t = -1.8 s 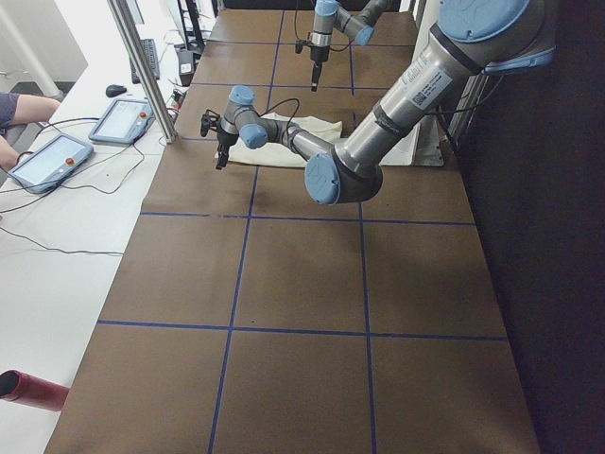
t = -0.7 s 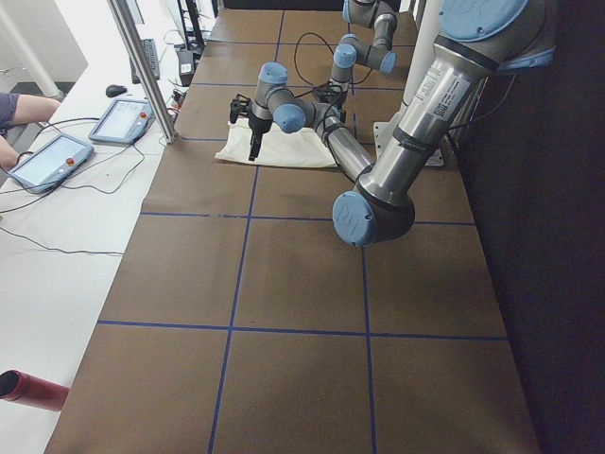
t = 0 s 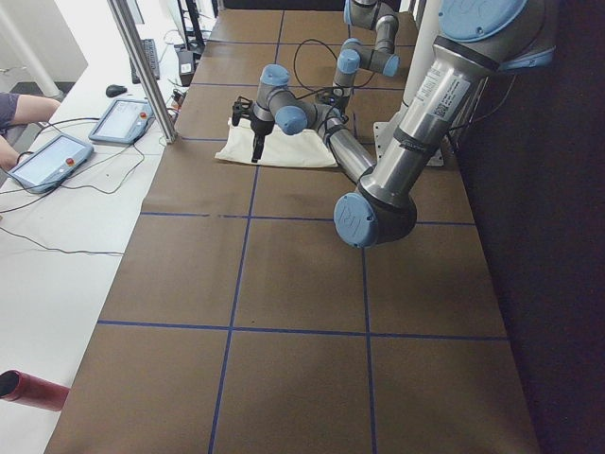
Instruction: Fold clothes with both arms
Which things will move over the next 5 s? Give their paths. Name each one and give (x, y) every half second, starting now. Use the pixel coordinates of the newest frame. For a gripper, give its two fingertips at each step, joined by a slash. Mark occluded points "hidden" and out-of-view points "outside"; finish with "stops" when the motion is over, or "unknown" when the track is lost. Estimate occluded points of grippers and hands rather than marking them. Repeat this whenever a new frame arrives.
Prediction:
robot's left gripper: (254, 162)/(256, 144) (255, 163)/(256, 145) (255, 162)/(257, 144) (256, 161)/(258, 144) (257, 163)/(259, 146) (258, 162)/(259, 145) (258, 162)/(259, 144) (258, 162)/(259, 145) (258, 162)/(259, 144) (259, 159)/(261, 142) (263, 151)/(265, 133)
robot's right gripper: (336, 131)/(331, 126) (336, 131)/(333, 128) (328, 126)/(328, 126) (326, 114)/(325, 114) (332, 107)/(332, 107) (330, 106)/(327, 100) (304, 111)/(300, 97) (294, 118)/(291, 103) (293, 119)/(289, 104) (288, 110)/(284, 96) (278, 96)/(275, 83)

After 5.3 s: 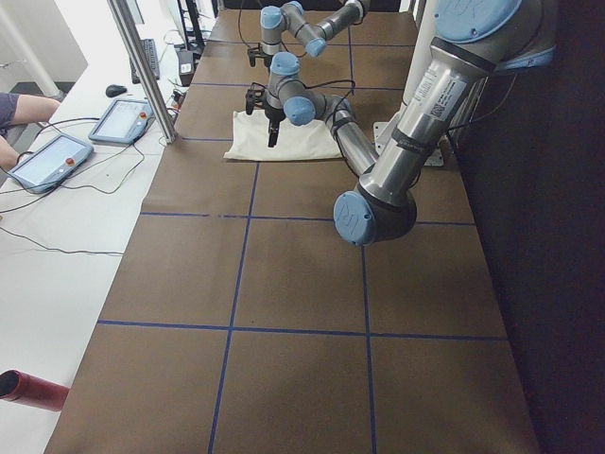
robot's left gripper: (270, 147)/(271, 128) (313, 147)/(308, 129) (342, 152)/(335, 137) (346, 157)/(339, 143) (346, 158)/(339, 144) (345, 158)/(339, 147) (343, 151)/(343, 150) (344, 143)/(344, 142) stops
robot's right gripper: (276, 95)/(273, 83) (288, 91)/(286, 81) (299, 90)/(298, 81) (302, 92)/(301, 83) (302, 92)/(302, 84) (302, 93)/(302, 84) (302, 93)/(302, 84) (306, 98)/(309, 89) (326, 115)/(334, 106) (336, 122)/(345, 112) (338, 123)/(347, 113)

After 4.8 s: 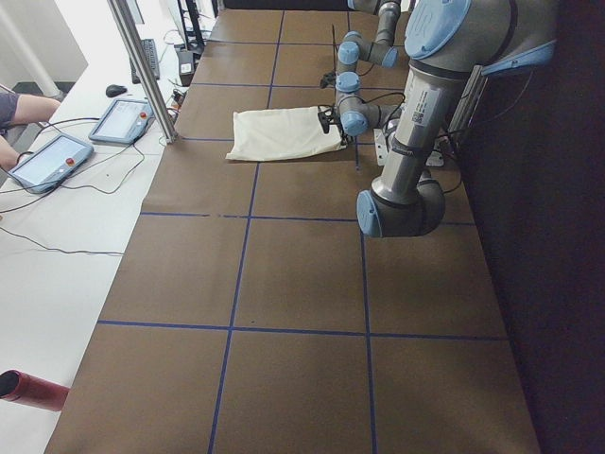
cream cloth garment: (285, 133) (285, 133) (285, 133) (287, 134) (294, 135) (301, 136) (297, 137) (285, 139) (276, 140) (272, 141) (271, 141)
robot's left gripper: (344, 144)/(343, 143) (344, 144)/(343, 143) (344, 145)/(343, 144) (343, 144)/(343, 143) (347, 144)/(347, 143) (363, 140)/(363, 139) (343, 130)/(343, 128) (293, 132)/(293, 131) (265, 146)/(265, 144) (251, 153)/(249, 140) (254, 157)/(252, 137)
robot's right gripper: (337, 123)/(347, 112) (339, 123)/(346, 115) (340, 122)/(343, 118) (338, 120)/(339, 119) (343, 118)/(344, 118) (358, 116)/(358, 116) (331, 109)/(331, 108) (293, 109)/(293, 109) (268, 119)/(268, 118) (255, 113)/(263, 108) (259, 112)/(271, 104)

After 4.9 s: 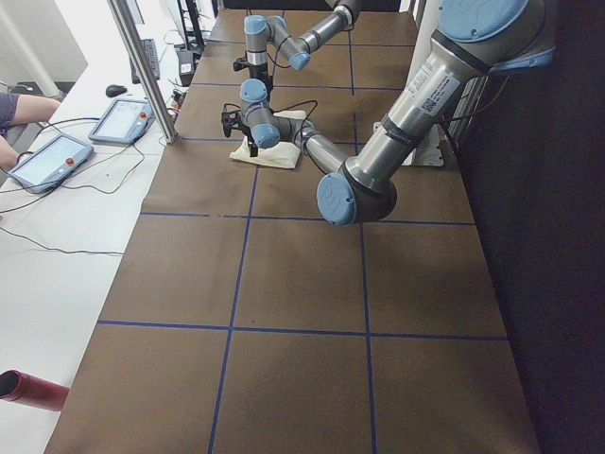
robot's left gripper: (252, 156)/(249, 137) (257, 157)/(255, 137) (258, 159)/(256, 139) (259, 160)/(257, 139) (260, 159)/(257, 139) (256, 167)/(256, 145) (221, 213)/(232, 191) (205, 295)/(226, 270) (226, 331)/(244, 300) (245, 342)/(259, 310) (257, 342)/(269, 309)
robot's right gripper: (256, 111)/(269, 103) (280, 123)/(288, 112) (287, 140)/(290, 126) (264, 143)/(266, 128) (245, 133)/(248, 119) (230, 104)/(232, 92) (234, 54)/(233, 43) (258, 20)/(256, 12) (274, 11)/(273, 2) (288, 14)/(288, 7) (297, 13)/(298, 6)

